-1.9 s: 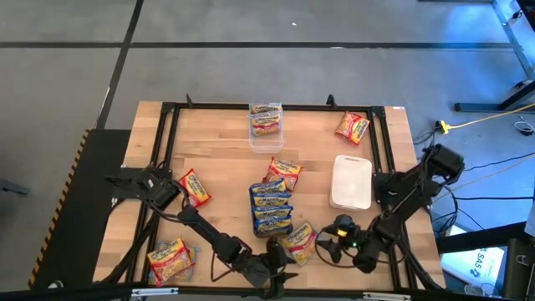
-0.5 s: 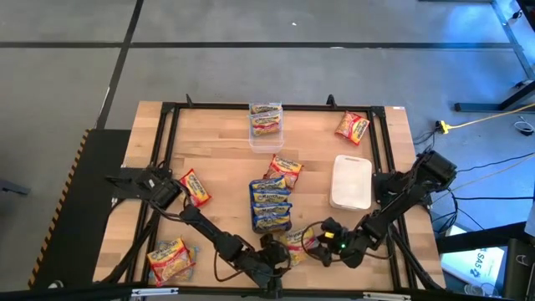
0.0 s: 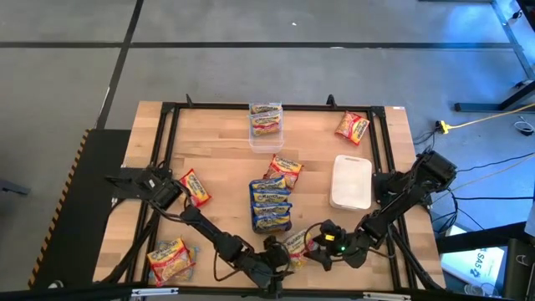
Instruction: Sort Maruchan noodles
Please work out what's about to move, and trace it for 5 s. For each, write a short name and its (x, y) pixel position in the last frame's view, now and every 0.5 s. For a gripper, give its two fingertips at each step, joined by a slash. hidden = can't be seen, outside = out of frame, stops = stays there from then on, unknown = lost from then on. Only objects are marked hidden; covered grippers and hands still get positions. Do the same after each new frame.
light blue noodle packet: (299, 247) (299, 252) (295, 259) (288, 265) (286, 264) (284, 263) (283, 261) (283, 248) (277, 192) (270, 152) (268, 128)
robot's left gripper: (292, 261)/(294, 272) (294, 262)/(295, 273) (283, 272)/(283, 284) (285, 259)/(286, 274) (282, 257)/(285, 273) (284, 254)/(287, 269) (284, 255)/(287, 265) (279, 250)/(280, 258) (272, 187)/(273, 196) (265, 143)/(266, 151) (263, 116)/(263, 123)
robot's right gripper: (303, 255)/(307, 244) (303, 255)/(305, 247) (305, 258)/(305, 254) (299, 266)/(298, 261) (301, 267)/(301, 262) (296, 264)/(296, 259) (291, 259)/(291, 254) (316, 274)/(312, 259) (311, 239)/(311, 226) (311, 218)/(313, 205) (316, 213)/(321, 203)

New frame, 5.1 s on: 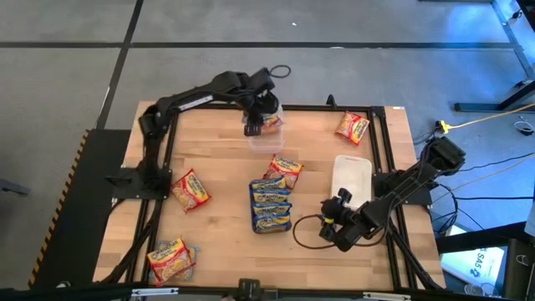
robot's left gripper: (263, 118)/(263, 125) (263, 128)/(262, 133) (260, 129)/(260, 134) (263, 127)/(262, 134) (267, 117)/(266, 126) (270, 103)/(272, 113) (268, 119)/(270, 130) (248, 168)/(250, 179) (234, 212)/(238, 220) (194, 269)/(201, 275) (176, 278)/(184, 285)

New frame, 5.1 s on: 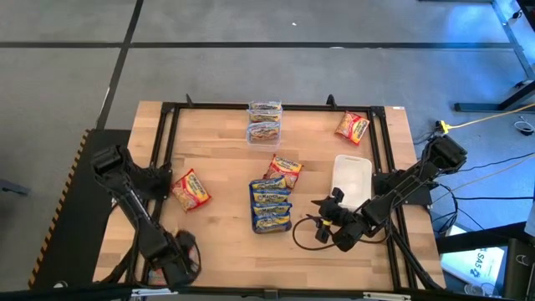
light blue noodle packet: (172, 264) (171, 265) (178, 267) (204, 267) (250, 259) (261, 259) (262, 258) (262, 258) (264, 257) (265, 259) (267, 264)
red noodle packet: (169, 256) (176, 225) (174, 225) (180, 228) stops
robot's left gripper: (174, 264)/(183, 271) (175, 241)/(183, 249) (167, 258)/(174, 267) (202, 256)/(206, 266) (246, 252)/(249, 263) (258, 257)/(260, 268) (249, 266)/(250, 278) (250, 265)/(251, 277) (251, 262)/(252, 274) (253, 263)/(254, 275) (248, 271)/(248, 284)
robot's right gripper: (306, 214)/(311, 203) (305, 217)/(309, 206) (305, 227)/(308, 216) (308, 245)/(309, 233) (305, 246)/(306, 234) (296, 257)/(300, 243) (279, 254)/(284, 242) (271, 264)/(277, 252) (267, 264)/(272, 252) (267, 263)/(269, 257) (270, 270)/(270, 265)

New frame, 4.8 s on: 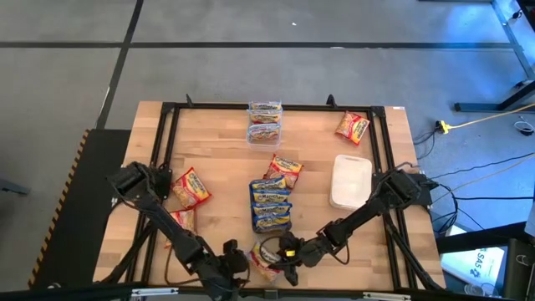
light blue noodle packet: (267, 262) (267, 266) (267, 267) (266, 268) (263, 267) (265, 265) (267, 263) (270, 191) (270, 144) (268, 136) (265, 136)
robot's left gripper: (249, 270)/(249, 282) (257, 259)/(258, 272) (271, 257)/(270, 272) (270, 259)/(267, 274) (261, 263)/(260, 276) (261, 266)/(260, 273) (264, 260)/(263, 266) (271, 191)/(271, 198) (267, 140)/(268, 146) (265, 129)/(266, 134) (267, 134)/(267, 139)
robot's right gripper: (268, 267)/(269, 262) (272, 272)/(272, 266) (272, 273)/(272, 267) (270, 274)/(269, 268) (264, 275)/(264, 269) (266, 279)/(264, 267) (303, 272)/(302, 256) (305, 247)/(308, 235) (303, 235)/(307, 223) stops

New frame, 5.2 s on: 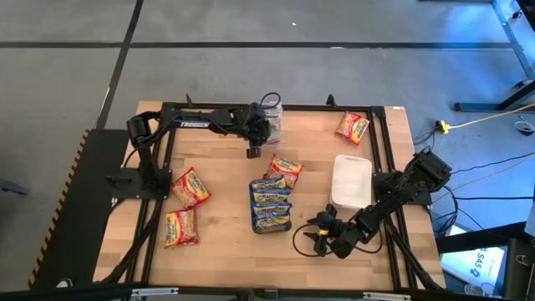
red noodle packet: (181, 228) (181, 228) (181, 228) (181, 228) (181, 228) (205, 243) (235, 261) (262, 256) (262, 256) (265, 257) (278, 261)
robot's left gripper: (266, 137)/(266, 142) (262, 135)/(263, 143) (274, 147)/(274, 156) (238, 198)/(240, 207) (190, 223)/(195, 230) (188, 230)/(194, 236) (229, 252)/(229, 261) (259, 252)/(258, 261) (241, 270)/(241, 279) (246, 263)/(247, 272) (255, 257)/(257, 266)
robot's right gripper: (303, 233)/(307, 222) (303, 233)/(307, 223) (303, 233)/(307, 222) (304, 236)/(306, 224) (304, 245)/(305, 234) (313, 263)/(313, 251) (315, 266)/(314, 255) (310, 261)/(311, 250) (286, 252)/(289, 242) (276, 254)/(281, 244) (301, 271)/(306, 261)

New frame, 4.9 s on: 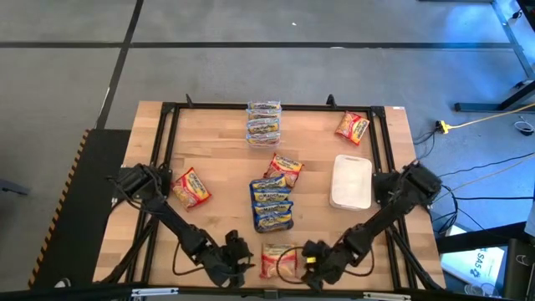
red noodle packet: (278, 261) (278, 260) (274, 260) (273, 263) (270, 266) (276, 270) (284, 270) (289, 265) (325, 216) (352, 181) (351, 185)
red noodle packet: (283, 171) (283, 171) (283, 171) (283, 171) (283, 171) (283, 171) (283, 171) (283, 171) (284, 170) (287, 164) (291, 159)
container of dark blue noodle packets: (272, 204) (272, 204) (272, 204) (272, 204) (272, 204) (272, 204) (272, 204) (272, 204) (272, 203) (275, 196) (278, 189)
robot's left gripper: (254, 256)/(255, 265) (258, 258)/(259, 268) (260, 258)/(261, 267) (264, 262)/(264, 272) (264, 268)/(263, 278) (264, 265)/(263, 275) (265, 264)/(264, 274) (264, 269)/(262, 279) (265, 270)/(262, 279) (274, 256)/(272, 265) (275, 255)/(273, 264)
robot's right gripper: (299, 278)/(303, 268) (295, 267)/(300, 257) (282, 265)/(287, 257) (277, 266)/(281, 256) (273, 269)/(275, 257) (277, 283)/(275, 269) (277, 277)/(276, 269) (285, 270)/(284, 263) (322, 219)/(322, 214) (352, 180)/(353, 175) (355, 174)/(356, 170)

